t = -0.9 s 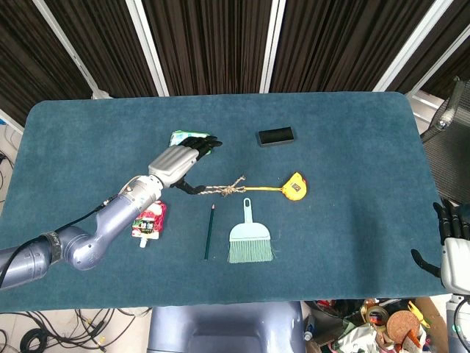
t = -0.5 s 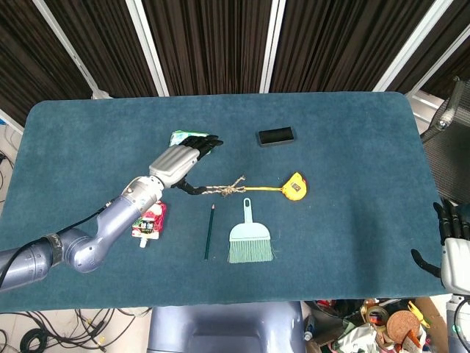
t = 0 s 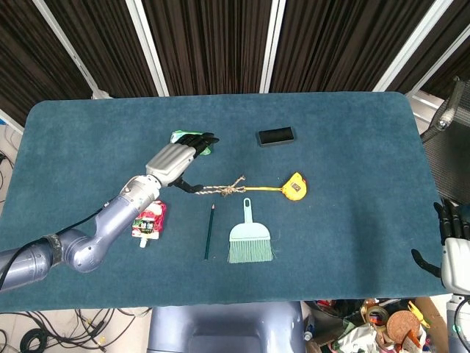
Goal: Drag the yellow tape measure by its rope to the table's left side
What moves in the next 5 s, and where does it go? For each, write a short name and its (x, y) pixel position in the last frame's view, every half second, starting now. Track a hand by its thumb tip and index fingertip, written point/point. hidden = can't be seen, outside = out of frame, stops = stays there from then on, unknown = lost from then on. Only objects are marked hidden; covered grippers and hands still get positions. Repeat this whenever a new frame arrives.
yellow tape measure: (295, 188) (295, 188) (295, 188) (295, 188) (295, 188) (295, 188) (295, 188) (295, 188) (289, 188) (265, 186) (216, 185)
knotted beige rope: (222, 189) (222, 189) (222, 189) (222, 189) (222, 189) (222, 189) (222, 189) (221, 190) (215, 186) (192, 178) (142, 174)
left robot hand: (202, 187)/(218, 140) (192, 189)/(202, 154) (187, 192)/(193, 167) (191, 194)/(197, 176) (194, 194)/(199, 183) (194, 194)/(198, 185) (193, 193)/(197, 187) (193, 192)/(196, 187) (185, 186)/(189, 182) (160, 175)/(163, 171) (106, 169)/(110, 164)

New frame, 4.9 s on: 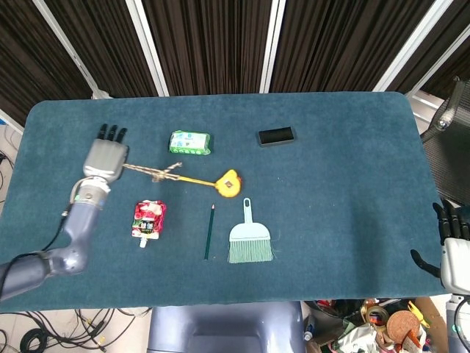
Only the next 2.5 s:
yellow tape measure: (228, 185) (167, 187) (137, 190) stops
knotted beige rope: (156, 173) (87, 180) (56, 190) (109, 184) (109, 190) (109, 195)
left robot hand: (120, 167)/(124, 163) (48, 176)/(52, 171) (18, 185)/(22, 180) (109, 171)/(114, 163) (76, 202)/(74, 174) (51, 227)/(42, 182)

